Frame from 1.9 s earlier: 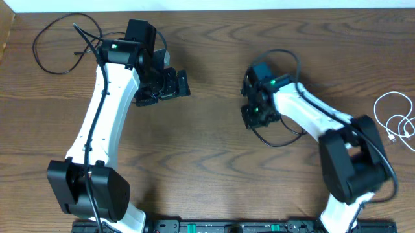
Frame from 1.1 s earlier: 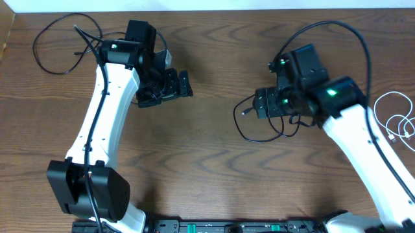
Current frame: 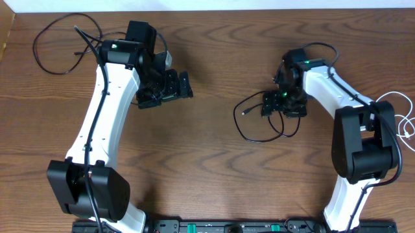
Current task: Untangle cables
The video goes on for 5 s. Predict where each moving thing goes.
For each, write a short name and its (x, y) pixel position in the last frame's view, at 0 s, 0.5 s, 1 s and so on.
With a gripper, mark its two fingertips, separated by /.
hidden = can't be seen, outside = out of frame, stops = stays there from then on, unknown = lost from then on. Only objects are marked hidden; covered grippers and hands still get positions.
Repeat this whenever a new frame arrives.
short black cable: (267, 118) (267, 118) (267, 117) (267, 115) (265, 109) (268, 99) (269, 89) (264, 83) (255, 83) (257, 84) (263, 87)
robot's left gripper: (161, 101)/(191, 94) (160, 99)/(190, 92) (160, 99)/(190, 92) (160, 99)/(190, 92) (160, 99)/(190, 92) (176, 99)/(203, 91) (198, 107)/(222, 88) (218, 106)/(239, 79) (227, 111)/(247, 81) (232, 111)/(250, 87) (235, 111)/(251, 88)
robot's right gripper: (262, 114)/(284, 116) (276, 113)/(301, 114) (274, 121)/(289, 121) (285, 118)/(285, 118) (263, 102)/(263, 102) (272, 63)/(272, 63) (278, 36)/(278, 36) (263, 31)/(263, 31) (269, 16)/(269, 16) (282, 11)/(282, 11) (285, 16)/(285, 16)

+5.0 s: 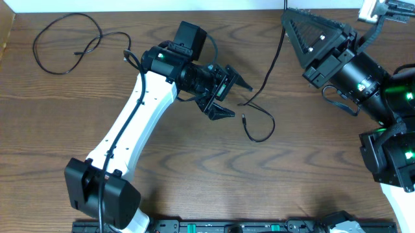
short black cable: (263, 87) (263, 87) (263, 87) (263, 87) (263, 87) (263, 87) (263, 85) (259, 84) (229, 83) (197, 77) (148, 66)
robot's left gripper: (235, 111)/(251, 88) (239, 111)/(253, 91) (243, 107)/(251, 95) (244, 105)/(249, 97) (245, 103)/(248, 99) (244, 105)/(250, 97) (247, 102)/(248, 101) (223, 100)/(224, 99) (214, 89)/(215, 88) (180, 34)/(182, 33) (122, 16)/(123, 15)
robot's right gripper: (285, 16)/(285, 16) (285, 16)/(285, 16) (285, 17)/(285, 17) (285, 17)/(285, 17) (285, 17)/(285, 17) (284, 18)/(284, 18) (284, 18)/(284, 18) (295, 36)/(295, 36) (303, 65)/(309, 67) (300, 75)/(309, 78) (296, 80)/(305, 83)

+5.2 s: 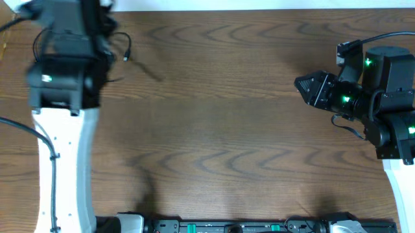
short black cable: (126, 66) (77, 77) (47, 93) (34, 105) (33, 108) (36, 113) (36, 120) (34, 128) (32, 132) stops
robot's left gripper: (74, 18)/(75, 17) (11, 31)/(12, 30) (5, 73)/(6, 73) outside outside (37, 103)/(38, 102) (23, 132)/(25, 130) (20, 151)/(30, 135) (33, 130)/(44, 116) (52, 121)/(65, 109) (60, 120)/(62, 118)
robot's right gripper: (296, 81)/(305, 84) (296, 85)/(305, 88) (298, 84)/(308, 87) (296, 82)/(306, 85) (287, 83)/(296, 86) (283, 86)/(292, 88) stops

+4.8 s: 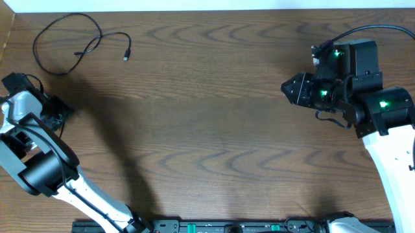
white cable: hidden hidden hidden (397, 121) (397, 121) (398, 121) (400, 122) (359, 98) (293, 63) (244, 150) (250, 185)
robot's left gripper: (58, 125)/(70, 114) (56, 117)/(57, 115) (40, 109)/(50, 95) (86, 83)/(98, 70) (155, 60)/(174, 56) (157, 53)/(194, 53) (150, 76)/(187, 76) (150, 76)/(187, 77) (150, 79)/(187, 79) (165, 84)/(201, 83) (163, 111)/(198, 108)
robot's right gripper: (283, 87)/(292, 89) (282, 86)/(292, 88) (283, 87)/(297, 91) (320, 81)/(352, 98) (359, 86)/(384, 108) (382, 90)/(404, 111) (390, 99)/(391, 99) (383, 63)/(383, 63) (336, 21)/(336, 21) (278, 56)/(278, 56) (276, 71)/(286, 69)

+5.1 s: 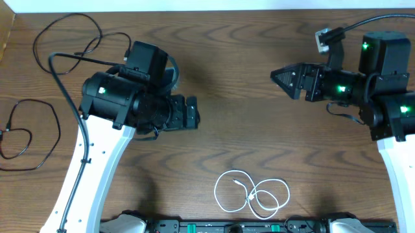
white cable: (252, 195) (252, 195) (252, 195) (252, 195) (245, 192) (234, 177) (215, 142) (201, 137) (202, 132) (200, 133) (197, 136)
robot's left gripper: (164, 119)/(199, 117) (176, 132)/(209, 136) (164, 124)/(199, 123) (163, 124)/(198, 123) (162, 124)/(198, 123) (166, 123)/(201, 122) (182, 111)/(211, 103) (188, 118)/(212, 99) (195, 120)/(217, 98) (197, 120)/(216, 99) (198, 111)/(205, 102)
robot's right gripper: (272, 75)/(291, 74) (275, 97)/(302, 105) (265, 138)/(296, 146) (261, 184)/(293, 193) (268, 199)/(269, 199) (240, 149)/(240, 149) (219, 131)/(219, 131) (209, 127)/(209, 127) (205, 121)/(205, 121) (197, 121)/(197, 121) (195, 118)/(195, 118)

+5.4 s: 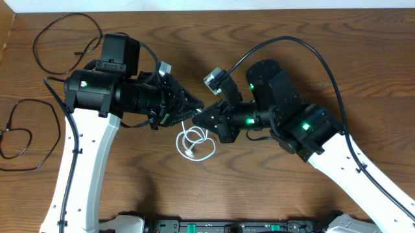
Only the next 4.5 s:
white cable: (195, 138) (199, 140) (198, 140) (191, 135) (184, 130) (165, 109) (145, 78) (78, 109) (79, 110) (83, 105)
robot's left gripper: (198, 109)/(202, 104) (199, 108)/(202, 105) (199, 109)/(203, 104) (200, 106)/(201, 105) (174, 98)/(175, 97) (163, 71)/(163, 70) (114, 45)/(115, 44) (71, 69)/(71, 67) (70, 70)/(71, 69) (76, 65)/(76, 64)
robot's right gripper: (194, 121)/(194, 121) (191, 125)/(191, 125) (195, 122)/(195, 122) (194, 124)/(196, 121) (191, 132)/(213, 115) (207, 127)/(235, 117) (213, 132)/(241, 122) stops

